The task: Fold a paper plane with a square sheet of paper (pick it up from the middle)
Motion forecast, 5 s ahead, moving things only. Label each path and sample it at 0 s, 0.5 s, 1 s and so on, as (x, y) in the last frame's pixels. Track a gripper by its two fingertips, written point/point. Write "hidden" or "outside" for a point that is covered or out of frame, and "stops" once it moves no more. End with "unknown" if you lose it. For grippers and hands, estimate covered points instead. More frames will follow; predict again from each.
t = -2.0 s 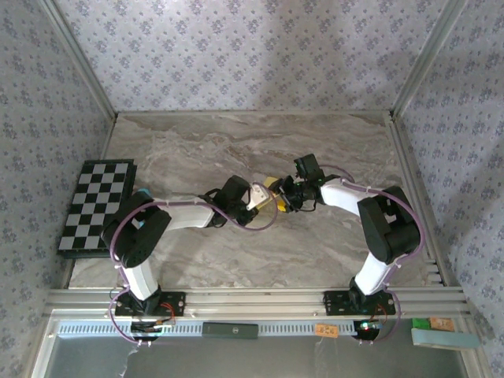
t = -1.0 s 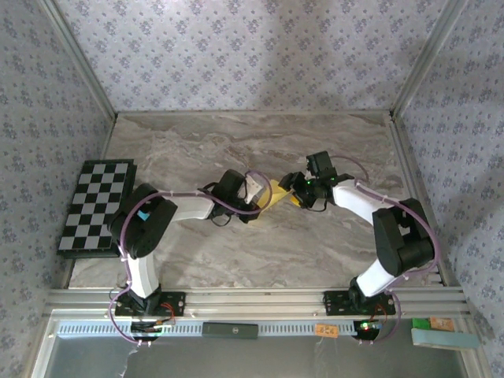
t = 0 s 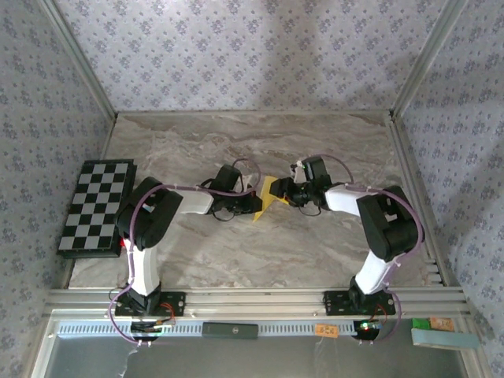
robot's right gripper: (269, 191)/(277, 196) (261, 191)/(267, 195) (257, 191)/(263, 195) (257, 191)/(262, 194) (261, 189)/(266, 192) (259, 193)/(264, 196) (259, 194)/(264, 197) stops

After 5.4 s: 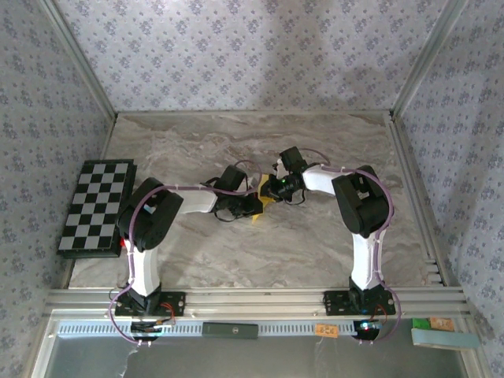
robot's left gripper: (262, 212)/(263, 212) (259, 215)/(259, 215) (246, 231)/(246, 231) (255, 213)/(255, 213) (255, 218)/(255, 218) (255, 218)/(255, 218) (255, 218)/(255, 218) (255, 218)/(255, 218) (255, 218)/(255, 218) (258, 213)/(259, 213) (262, 212)/(262, 212)
robot's right gripper: (262, 196)/(264, 198) (263, 198)/(264, 199) (262, 199)/(264, 200) (259, 205)/(261, 206) (260, 204)/(261, 205) (261, 204)/(262, 204) (268, 199)/(270, 200) (290, 181)/(291, 181) (270, 193)/(271, 194) (263, 200)/(264, 200) (263, 199)/(264, 200)

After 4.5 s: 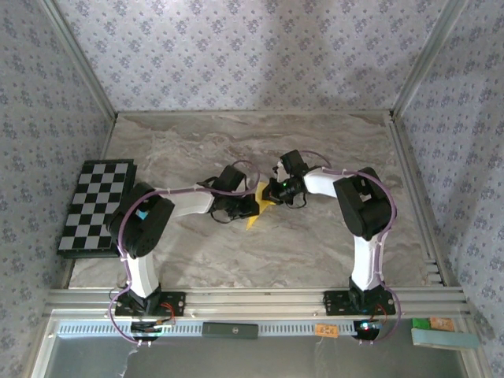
yellow folded paper plane: (261, 201) (261, 201) (262, 200) (263, 199) (263, 199) (263, 199) (263, 200) (262, 198) (251, 190) (225, 195) (229, 198)
robot's left gripper: (258, 214)/(259, 214) (262, 212)/(262, 212) (251, 225)/(251, 225) (227, 215)/(238, 213) (177, 188)/(202, 178) (167, 199)/(191, 187) (172, 199)/(195, 188) (173, 199)/(196, 188) (169, 200)/(189, 185) (184, 207)/(197, 191) (208, 210)/(216, 203)
robot's right gripper: (263, 200)/(264, 200) (263, 199)/(264, 200) (264, 199)/(264, 200) (263, 194)/(268, 196) (259, 190)/(275, 190) (255, 194)/(270, 195) (263, 197)/(273, 198) (268, 197)/(270, 197) (250, 177)/(250, 177) (232, 193)/(233, 193) (236, 195)/(236, 195)

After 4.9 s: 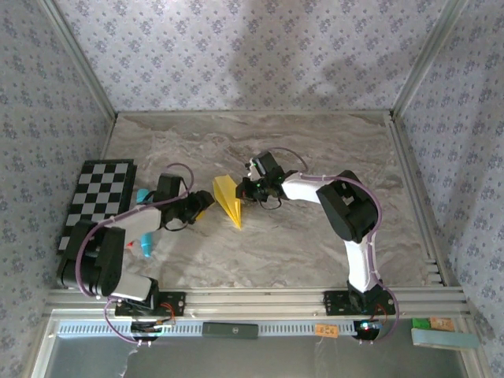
yellow folded paper plane: (229, 198) (229, 197) (230, 197) (233, 197) (234, 198) (235, 198) (237, 199) stops
robot's left gripper: (205, 212)/(213, 202) (216, 201)/(220, 198) (219, 198)/(219, 198) (223, 197)/(223, 197) (220, 202)/(220, 202) (217, 205)/(219, 203) (225, 202)/(228, 199) (229, 209)/(233, 205) (235, 207)/(239, 205) (236, 214)/(244, 210) (235, 214)/(248, 209)
robot's right gripper: (236, 196)/(236, 196) (235, 195)/(236, 195) (236, 193)/(239, 194) (240, 194)/(242, 195) (247, 194)/(247, 194) stops

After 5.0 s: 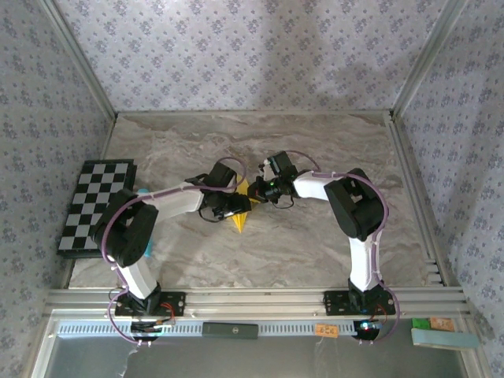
yellow folded paper plane: (239, 202) (239, 203) (240, 203) (238, 197) (236, 179) (238, 170) (240, 164) stops
robot's left gripper: (235, 215)/(248, 210) (235, 211)/(245, 208) (236, 210)/(241, 208) (235, 204)/(235, 204) (232, 180)/(233, 180) (236, 168)/(238, 168) (235, 172)/(238, 172) (234, 173)/(240, 172) (233, 173)/(243, 173) (234, 169)/(244, 168) (221, 149)/(236, 147)
robot's right gripper: (247, 197)/(248, 197) (247, 197)/(247, 197) (247, 197)/(247, 197) (254, 183)/(265, 187) (290, 169)/(307, 174) (291, 170)/(307, 175) (290, 172)/(305, 177) (289, 172)/(304, 177) (289, 172)/(305, 178) (289, 172)/(305, 178) (294, 165)/(313, 170)

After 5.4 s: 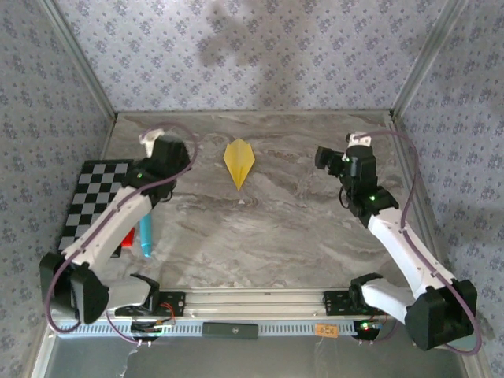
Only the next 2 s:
robot's left gripper: (148, 163)/(178, 154) (122, 201)/(150, 190) (136, 190)/(163, 185) (144, 185)/(171, 183) (144, 180)/(170, 178)
robot's right gripper: (325, 148)/(355, 154) (358, 181)/(386, 192) (341, 178)/(369, 181) (336, 181)/(364, 182) (337, 181)/(364, 182)

